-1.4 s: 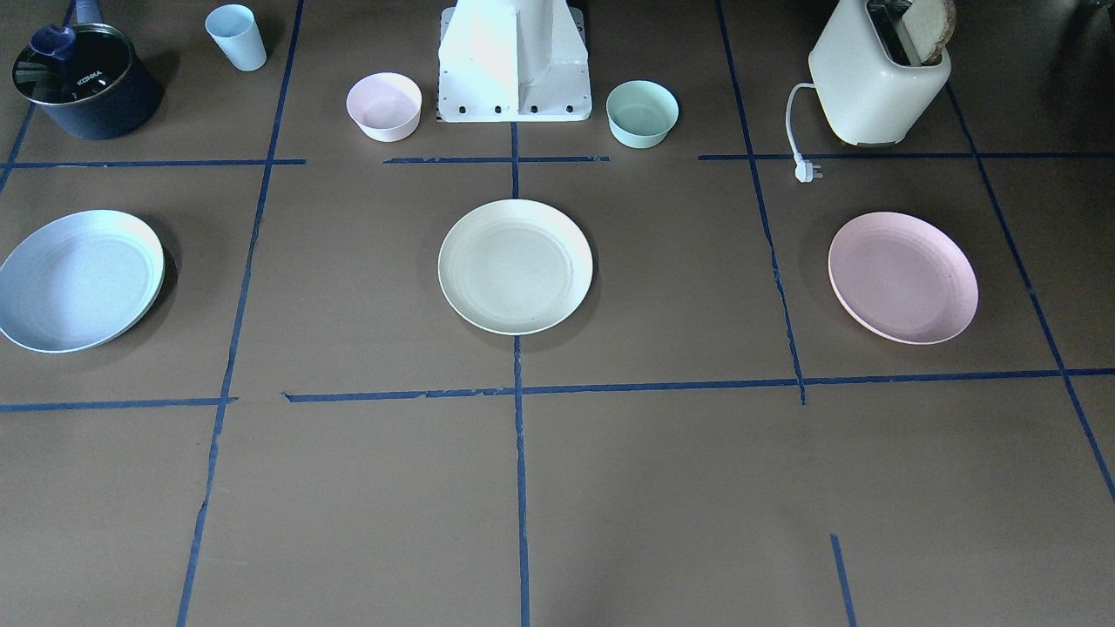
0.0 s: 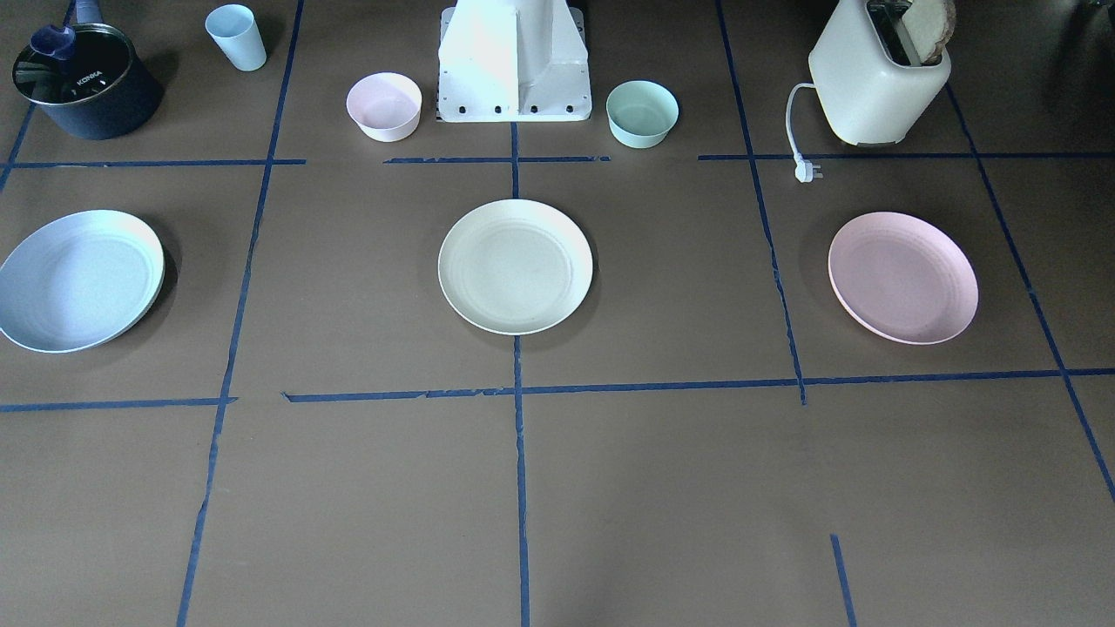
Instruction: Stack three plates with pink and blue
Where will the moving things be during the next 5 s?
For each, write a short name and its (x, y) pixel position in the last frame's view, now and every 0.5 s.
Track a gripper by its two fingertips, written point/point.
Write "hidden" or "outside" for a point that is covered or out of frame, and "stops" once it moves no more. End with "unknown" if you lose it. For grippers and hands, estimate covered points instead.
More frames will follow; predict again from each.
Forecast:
pink plate: (902, 277) (902, 277) (902, 277) (903, 277) (904, 277) (800, 264) (670, 248) (541, 232) (513, 254) (512, 260) (514, 263)
robot's left gripper: outside outside/(1092, 216) (1035, 268)/(984, 262) (998, 275)/(955, 270) (970, 279)/(962, 278) (938, 276)/(936, 276) (821, 280)/(819, 279) (623, 252)/(621, 252) (582, 249)/(575, 246) (632, 275)/(586, 255) (657, 276)/(603, 251)
robot's right gripper: outside outside outside outside outside outside outside outside outside outside (21, 312)/outside

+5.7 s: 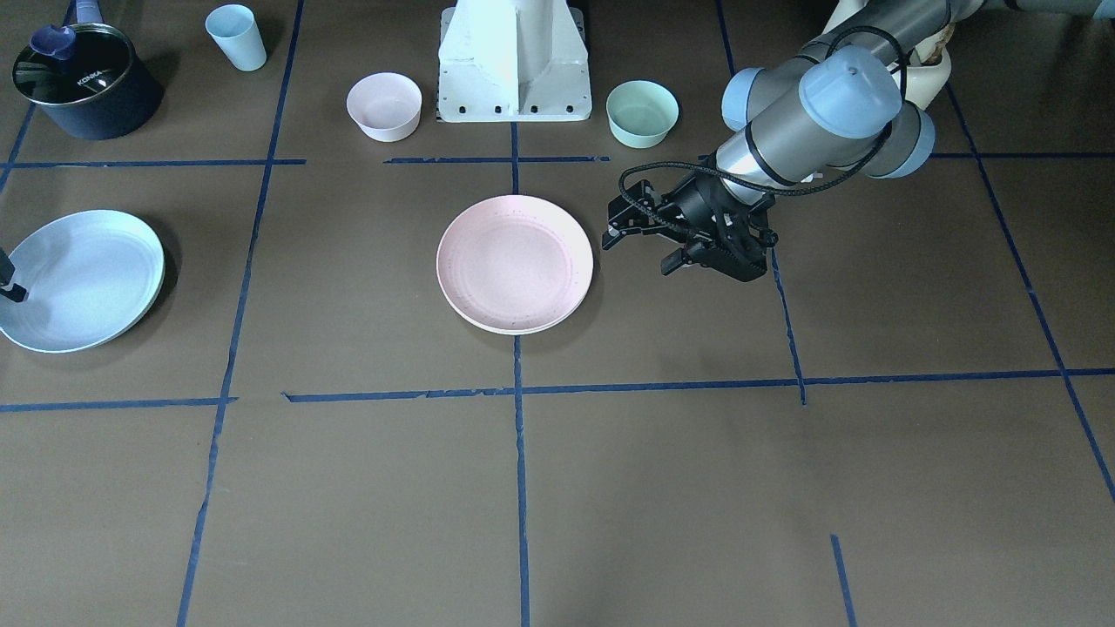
blue plate: (78, 280) (105, 278) (137, 275) (300, 261) (462, 248) (498, 247) (504, 248) (509, 250) (511, 255) stops
robot's left gripper: (658, 270)/(603, 246) (658, 266)/(603, 241) (656, 260)/(601, 235) (657, 256)/(602, 230) (665, 259)/(610, 233) (667, 260)/(611, 234) (667, 260)/(611, 234) (668, 260)/(613, 235) (747, 284)/(692, 262) (952, 313)/(890, 290) outside/(1091, 268)
robot's right gripper: (17, 316)/outside (23, 312)/(16, 314) (54, 302)/(50, 303) (194, 297)/(191, 299) (404, 269)/(401, 270) (452, 258)/(449, 259) (447, 260)/(444, 261) (447, 263)/(434, 267) (378, 275)/(333, 286) (114, 324)/(49, 338) outside

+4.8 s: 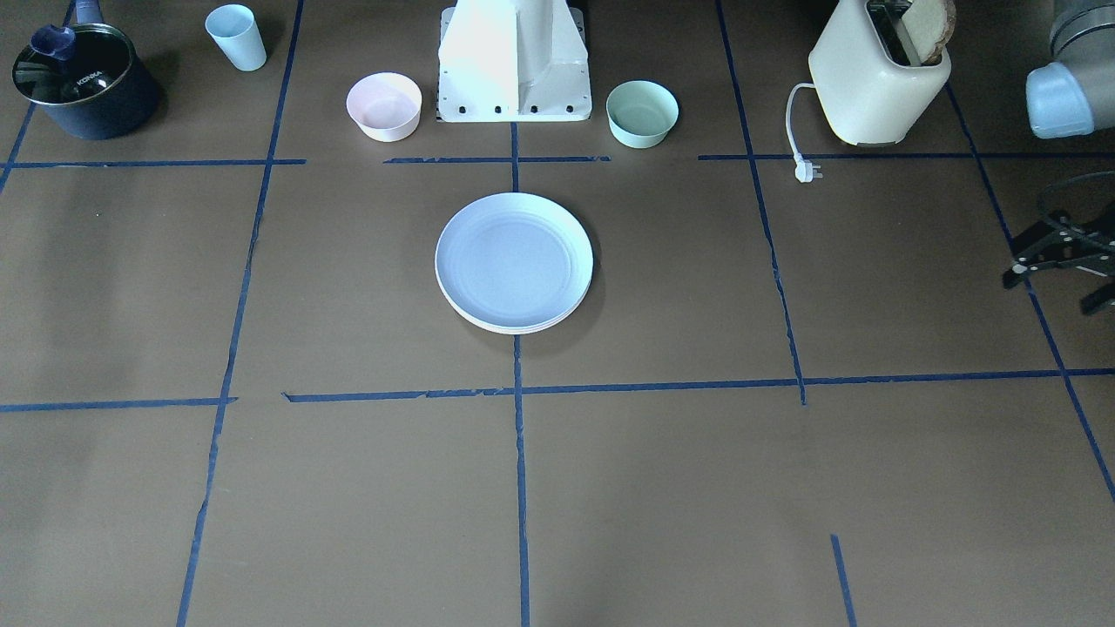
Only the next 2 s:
robot's left gripper: (1076, 310)/(1005, 286) outside outside outside outside

